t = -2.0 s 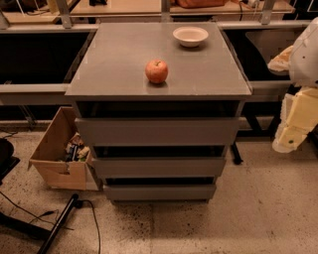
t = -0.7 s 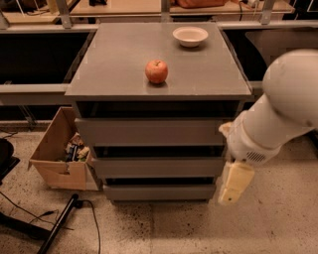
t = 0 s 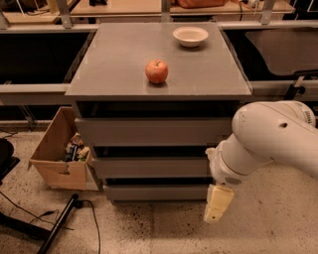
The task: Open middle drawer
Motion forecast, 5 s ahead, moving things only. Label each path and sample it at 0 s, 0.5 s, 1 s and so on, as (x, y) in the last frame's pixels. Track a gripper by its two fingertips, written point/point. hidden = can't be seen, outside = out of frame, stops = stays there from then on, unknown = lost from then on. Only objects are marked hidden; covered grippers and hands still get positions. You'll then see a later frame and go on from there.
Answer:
gray drawer: (159, 164) (159, 164) (159, 164) (159, 164) (159, 164) (159, 164) (159, 164) (159, 164) (159, 165) (159, 168) (159, 172)
robot gripper: (210, 219)/(207, 151) (204, 214)/(200, 154) (203, 208)/(198, 154) (203, 202)/(198, 153) (204, 196)/(198, 151) (202, 197)/(198, 154) (203, 194)/(199, 154) (202, 191)/(199, 155) (202, 187)/(200, 166) (203, 183)/(202, 176) (205, 183)/(204, 179)

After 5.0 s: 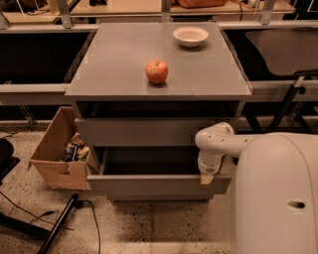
gray drawer: (159, 172) (159, 173) (159, 174) (159, 177) (160, 180) (160, 183) (160, 186) stops
robot gripper: (205, 183)/(204, 179) (205, 185)/(204, 181) (207, 188)/(206, 184) (210, 193)/(209, 188) (214, 199)/(212, 194) (218, 205)/(216, 200) (222, 210)/(220, 205) (222, 213)/(219, 202) (225, 220)/(219, 193) (225, 225)/(218, 187) (223, 237)/(217, 193)

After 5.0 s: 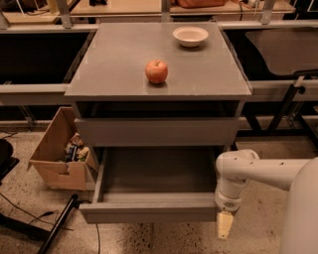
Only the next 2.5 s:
gray drawer: (160, 186) (160, 196) (160, 203) stops
robot gripper: (223, 237)/(217, 193) (218, 250)/(215, 219) (221, 252)/(219, 248) outside outside outside

